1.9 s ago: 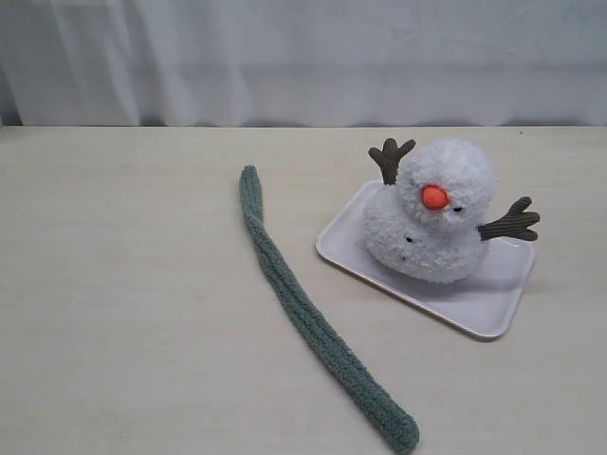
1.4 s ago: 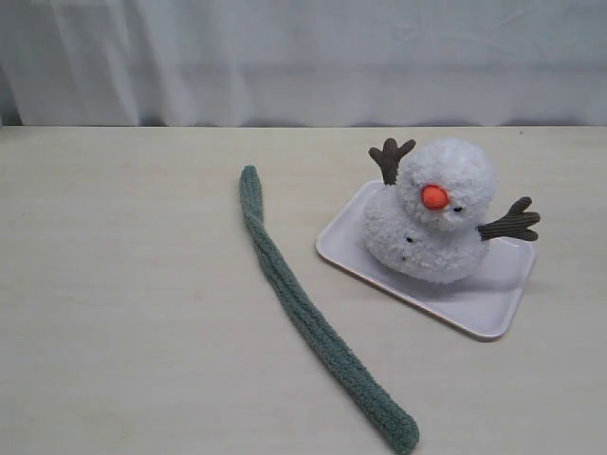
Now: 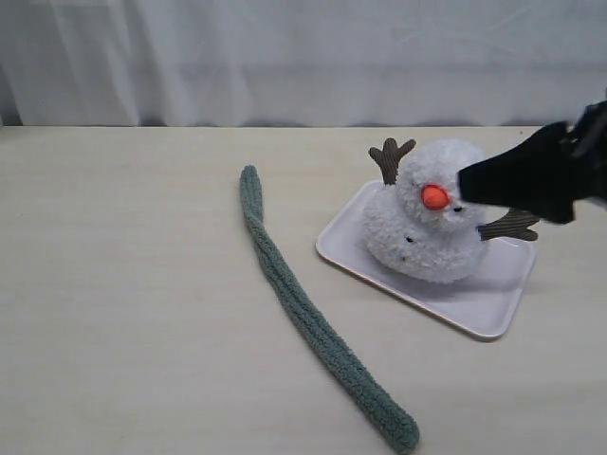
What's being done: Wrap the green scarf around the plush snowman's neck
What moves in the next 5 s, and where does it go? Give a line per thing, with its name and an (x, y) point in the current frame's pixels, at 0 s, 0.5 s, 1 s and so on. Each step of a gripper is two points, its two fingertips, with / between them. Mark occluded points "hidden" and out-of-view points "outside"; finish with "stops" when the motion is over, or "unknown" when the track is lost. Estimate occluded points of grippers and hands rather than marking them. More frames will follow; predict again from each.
green scarf: (314, 322) (314, 322) (314, 322) (321, 300) (331, 272) (395, 190) (401, 145) (403, 119) (455, 127) (434, 132) (437, 145)
robot's right gripper: (457, 184)/(502, 171) (360, 367)/(401, 324) (344, 415)/(381, 371) (324, 387)/(351, 355) (336, 293)/(338, 289) (417, 129)/(422, 124) (457, 50)/(463, 46) (422, 50)/(427, 46) (475, 28)/(481, 24) (453, 45)/(458, 41) (483, 58)/(489, 55)

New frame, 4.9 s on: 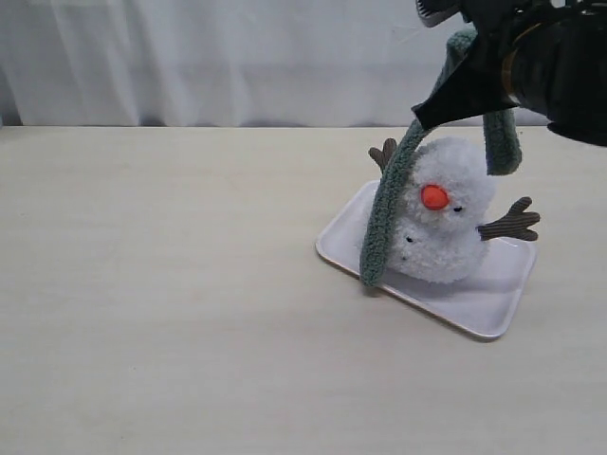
green scarf: (436, 144) (440, 148) (442, 177) (449, 194) (446, 208) (443, 224) (432, 220) stops
robot's right gripper: (478, 62)/(483, 59) (495, 68)/(500, 67) (506, 123)/(510, 122) (519, 179)/(523, 177) (501, 207)/(505, 206) (490, 246)/(495, 244) (482, 259)/(524, 244) (522, 174)/(548, 166) (569, 130)/(573, 129) (509, 155)/(512, 155) (465, 173)/(468, 174)

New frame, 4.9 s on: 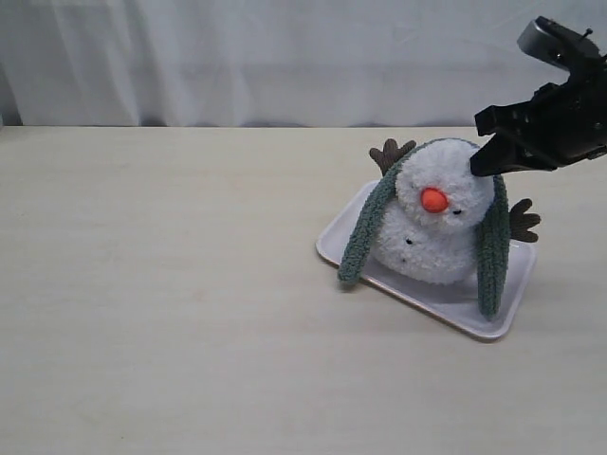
robot's right gripper: (470, 169)/(473, 169) (462, 150)/(483, 153) (480, 151)/(498, 152) (488, 155)/(491, 155) (481, 176)/(484, 176) (478, 149)/(481, 149) (464, 188)/(466, 189) (470, 169)/(479, 169) (505, 163)/(539, 164) (500, 278)/(549, 275) (478, 267)/(526, 266)

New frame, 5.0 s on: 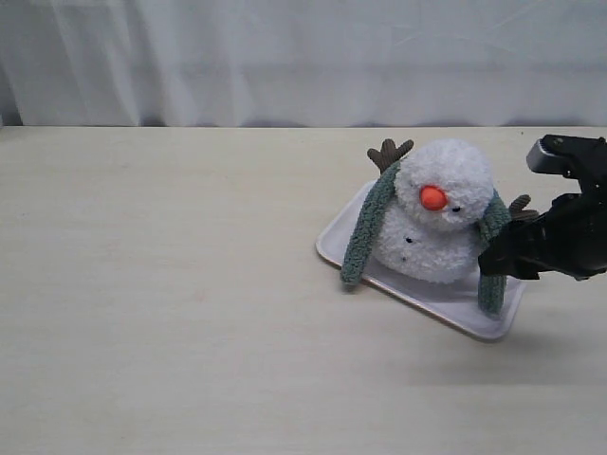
green scarf: (432, 226) (432, 225) (427, 223) (419, 228) (416, 235) (417, 243) stops
robot's right gripper: (478, 267)/(526, 266) (482, 283)/(516, 282) (463, 278)/(475, 277) (449, 283)/(452, 283) (453, 319)/(456, 319) (453, 340)/(456, 340) (433, 338)/(465, 336) (417, 373)/(446, 376) (389, 358)/(416, 338) (394, 342)/(421, 318) (398, 331)/(423, 306)

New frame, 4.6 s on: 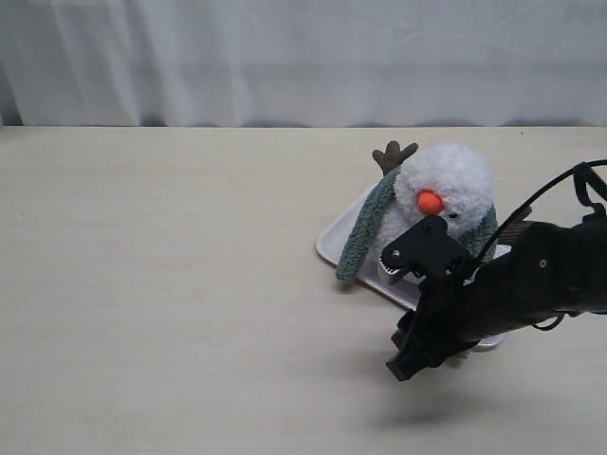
green scarf: (422, 242) (421, 242) (420, 242) (415, 242) (408, 245) stops
white plush snowman: (432, 217) (430, 217) (428, 216) (420, 219) (405, 224) (394, 227) stops
white rectangular tray: (428, 264) (427, 265) (425, 267) (414, 268) (397, 269) (387, 270) stops
robot's right gripper: (396, 347)/(421, 322) (398, 330)/(422, 304) (406, 330)/(416, 317) (414, 333)/(417, 325) (426, 333)/(426, 326) (434, 341)/(429, 313) (428, 335)/(438, 288) (414, 289)/(419, 283) (379, 173)/(382, 169) (328, 178)/(331, 175) (355, 192)/(359, 190)

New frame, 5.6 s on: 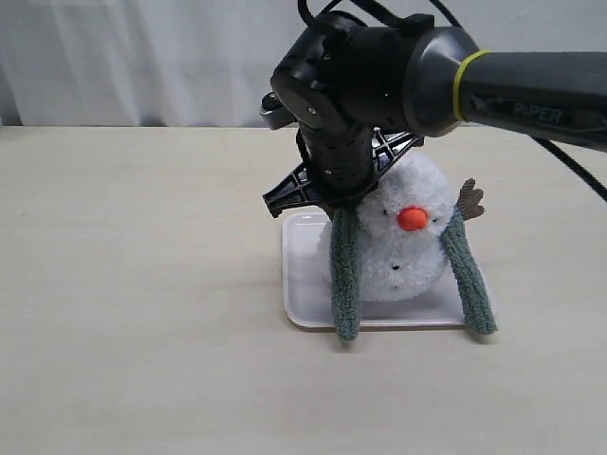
green scarf: (405, 250) (404, 253) (403, 253) (403, 253) (403, 253) (403, 253) (413, 249) (427, 252) (426, 257) stops
robot's right gripper: (345, 206)/(348, 205) (344, 221)/(348, 219) (314, 219)/(341, 206) (320, 348)/(370, 319) (318, 336)/(365, 313) (326, 336)/(357, 321) (393, 306)/(397, 303) (449, 322)/(453, 319) (435, 333)/(438, 329) (437, 339)/(439, 336) (437, 339)/(440, 336)

